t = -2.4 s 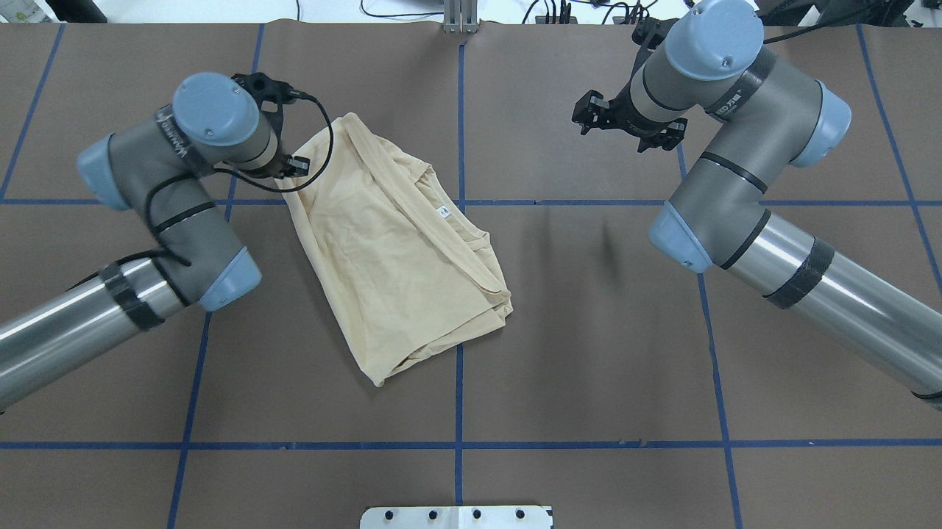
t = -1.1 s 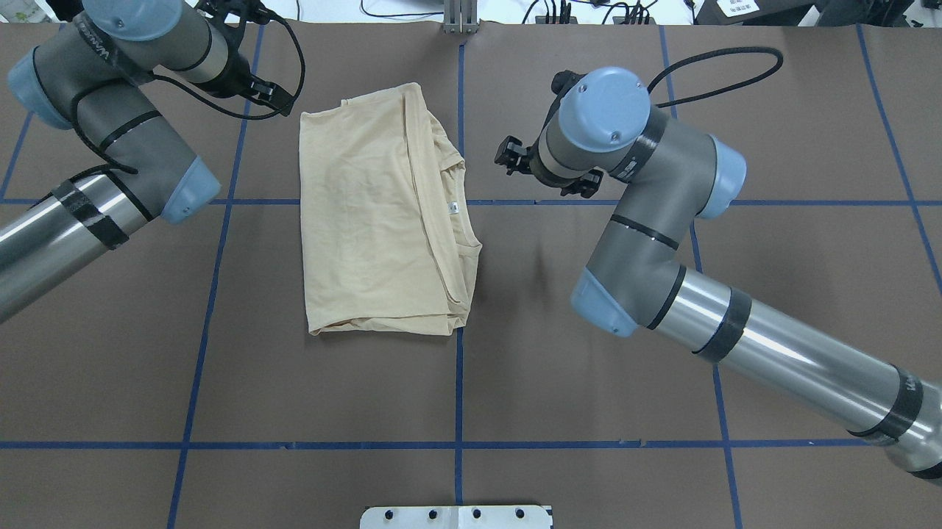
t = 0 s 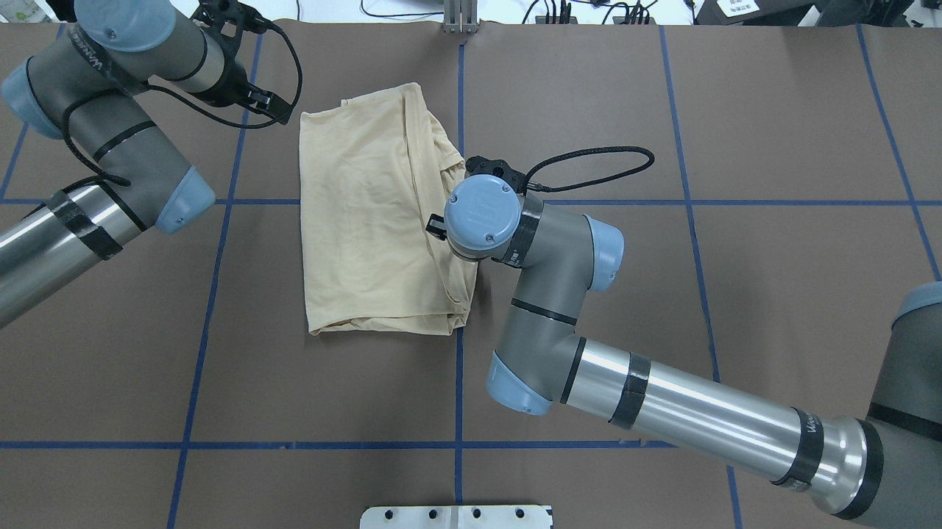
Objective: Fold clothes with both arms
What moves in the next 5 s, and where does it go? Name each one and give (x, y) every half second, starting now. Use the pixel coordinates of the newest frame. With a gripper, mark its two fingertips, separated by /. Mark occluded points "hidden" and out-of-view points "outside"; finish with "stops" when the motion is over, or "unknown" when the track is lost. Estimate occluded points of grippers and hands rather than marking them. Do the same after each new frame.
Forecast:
cream shirt: (386, 215) (386, 215) (386, 215) (419, 239) (440, 254) stops
robot's right gripper: (457, 241)/(481, 250) (464, 247)/(483, 254) (474, 249)/(475, 249) (522, 275)/(523, 275) (533, 300)/(536, 301) (510, 257)/(550, 269) (478, 216)/(531, 229) (472, 229)/(523, 232) (479, 248)/(529, 242) (482, 256)/(531, 248) (476, 258)/(525, 249)

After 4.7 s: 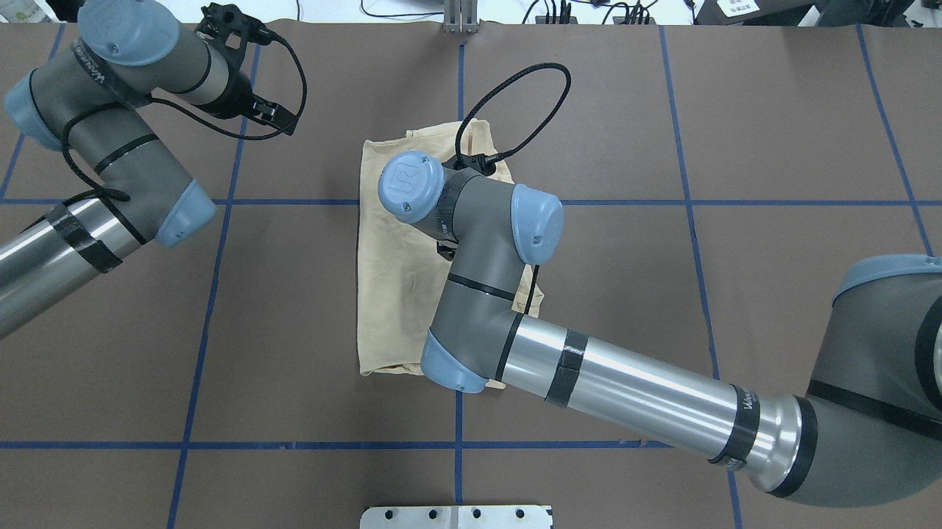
robot's right gripper: (479, 257)/(528, 249) (479, 262)/(528, 253) (490, 264)/(537, 253) (496, 257)/(545, 244) (503, 255)/(552, 241) (529, 254)/(578, 240) (622, 239)/(674, 218) (566, 213)/(620, 201) (485, 172)/(538, 170) (465, 175)/(510, 170) (484, 203)/(502, 197)

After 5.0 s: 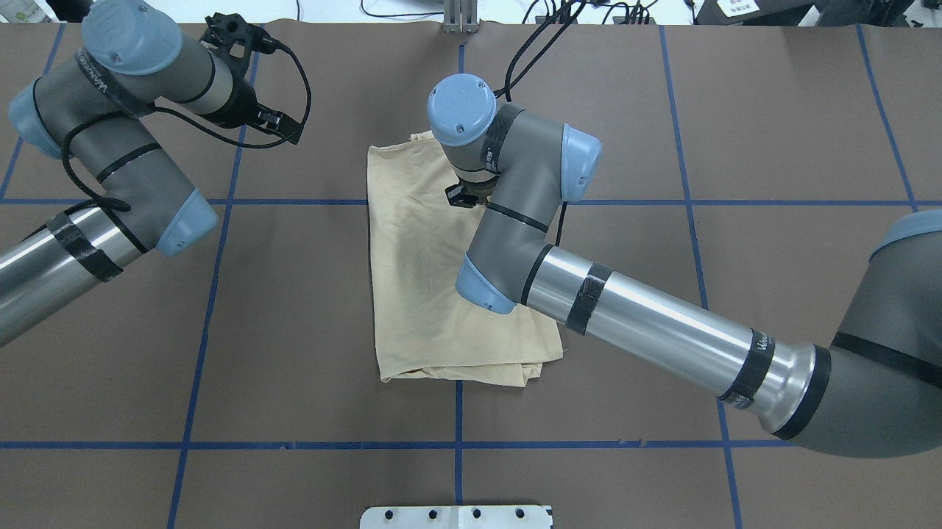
robot's left gripper: (250, 120)/(297, 138) (248, 121)/(295, 140) (249, 121)/(296, 139) (262, 131)/(310, 144) (329, 231)/(380, 227) (354, 337)/(404, 329) (375, 365)/(395, 361) (377, 368)/(397, 363) (379, 373)/(399, 369) (385, 375)/(401, 372) (394, 374)/(395, 373)
robot's right gripper: (485, 203)/(502, 197) (501, 193)/(502, 192) (541, 187)/(544, 186) (536, 183)/(580, 187) (580, 195)/(630, 214) (578, 222)/(627, 243) (574, 228)/(623, 249) (573, 229)/(622, 250) (571, 230)/(621, 251) (570, 232)/(619, 254) (561, 246)/(610, 269)

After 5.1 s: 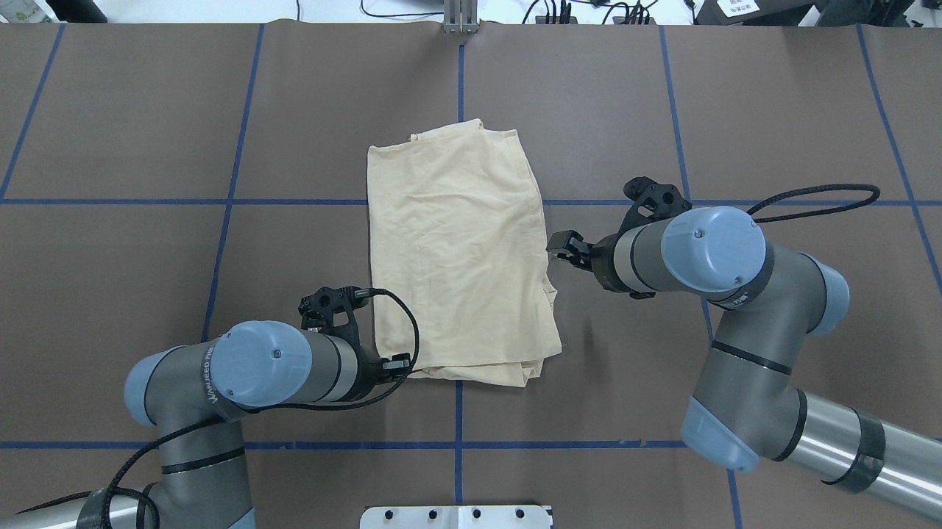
cream shirt: (459, 256) (459, 256) (459, 256) (459, 256) (459, 256) (459, 256) (459, 256) (459, 256) (460, 261) (462, 295) (465, 330)
robot's left gripper: (394, 374)/(395, 373) (394, 373)/(396, 373) (396, 373)/(397, 373) (396, 373)/(398, 373) (396, 373)/(397, 373) (396, 373)/(398, 373) (397, 373)/(398, 373) (397, 373)/(398, 373) (399, 373)/(401, 373) (402, 388)/(403, 388) (374, 415)/(376, 414)
robot's right gripper: (555, 258)/(603, 284) (515, 320)/(558, 359) (514, 342)/(546, 377) (514, 343)/(541, 372) (513, 344)/(538, 371) (517, 346)/(544, 375) (520, 348)/(546, 375) (527, 358)/(529, 361) (525, 351)/(527, 353) (524, 374)/(526, 376) (538, 402)/(540, 404)

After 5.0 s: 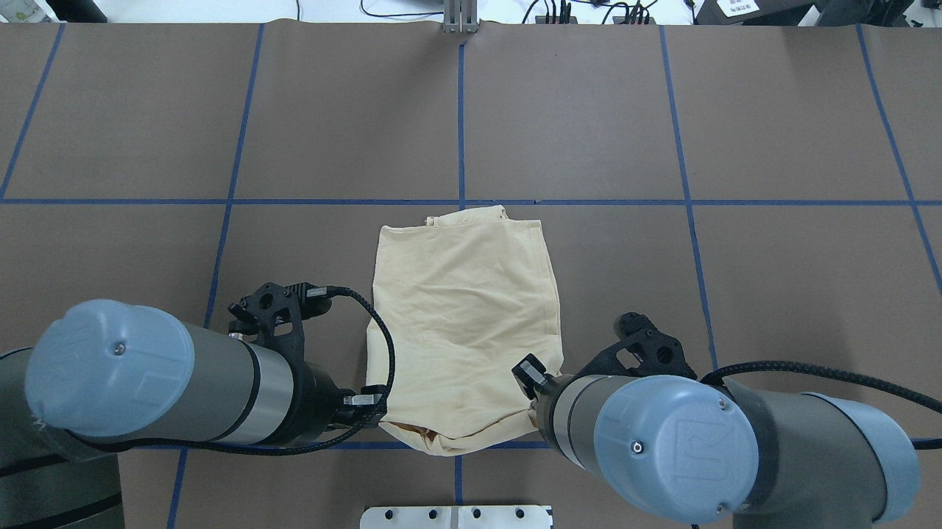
cream shirt: (465, 331) (465, 314) (464, 297) (464, 282) (465, 271) stops
robot's left gripper: (374, 414)/(375, 414) (378, 354)/(379, 354) (381, 279)/(382, 279) (385, 240)/(386, 240) (381, 217)/(383, 217) (384, 215)/(386, 215) (365, 213)/(410, 211) (320, 187)/(372, 194) (193, 133)/(242, 155) (5, 114)/(56, 142) outside
robot's right gripper: (539, 401)/(541, 403) (523, 324)/(525, 326) (519, 253)/(521, 255) (512, 219)/(513, 221) (518, 200)/(520, 202) (512, 190)/(527, 202) (496, 167)/(538, 197) (534, 158)/(581, 185) (692, 144)/(747, 158) (887, 157)/outside outside

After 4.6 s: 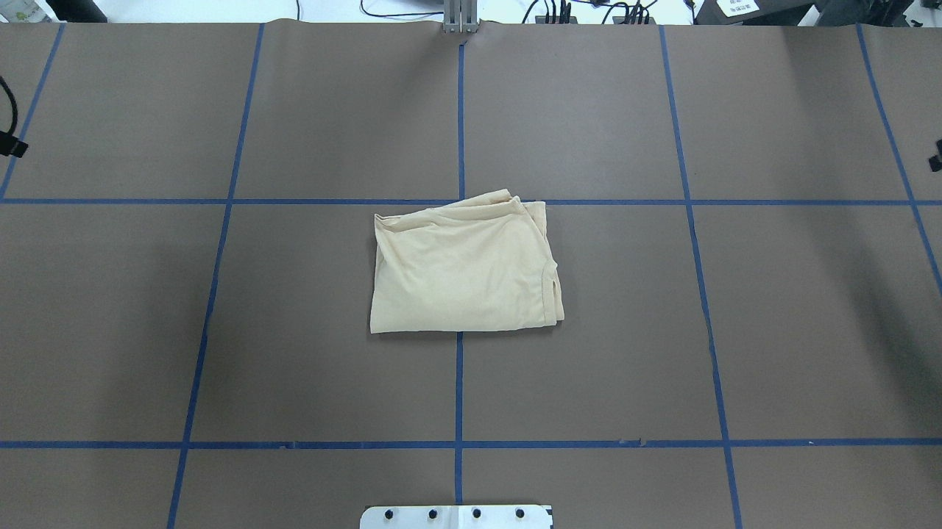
robot's left gripper: outside/(27, 148) outside outside outside outside outside outside outside outside stops
robot's right gripper: (926, 166)/outside outside outside outside outside stops

